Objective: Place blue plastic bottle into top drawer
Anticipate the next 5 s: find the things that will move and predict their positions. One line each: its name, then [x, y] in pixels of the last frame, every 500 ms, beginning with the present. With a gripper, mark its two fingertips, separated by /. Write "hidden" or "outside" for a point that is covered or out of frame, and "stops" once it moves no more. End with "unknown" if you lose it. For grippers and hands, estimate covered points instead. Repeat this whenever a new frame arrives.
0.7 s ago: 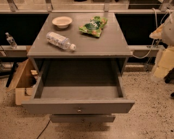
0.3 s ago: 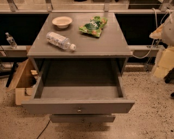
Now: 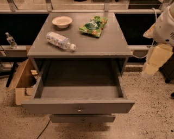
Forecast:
robot gripper: [145, 76]/[144, 35] [127, 72]/[131, 35] [120, 69]/[126, 34] [114, 66]/[123, 33] [96, 58]/[106, 30] [76, 54]/[87, 29] [69, 53]/[80, 29] [64, 51]/[76, 29] [59, 50]/[70, 29] [53, 48]/[65, 29] [55, 48]/[63, 34]

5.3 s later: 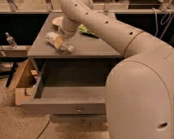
clear plastic bottle with blue-white label: [59, 42] [61, 40] [64, 40] [67, 41] [69, 46] [75, 56] [83, 66] [86, 69] [86, 72] [87, 77] [88, 79]
robot gripper: [57, 48]/[63, 38] [60, 47]/[66, 37] [64, 48]/[70, 37] [67, 50]/[73, 39] [71, 56]/[77, 45] [78, 67]/[84, 55] [85, 77]/[91, 65] [86, 79]/[92, 68] [87, 81]/[93, 71] [87, 85]/[93, 75] [88, 86]/[94, 77]

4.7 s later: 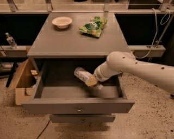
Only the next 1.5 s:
clear plastic bottle with blue-white label: [88, 78] [88, 79] [92, 79] [95, 78]
robot gripper: [88, 86]/[94, 76] [88, 86]/[94, 77] [89, 85]/[96, 74] [89, 85]/[98, 71]

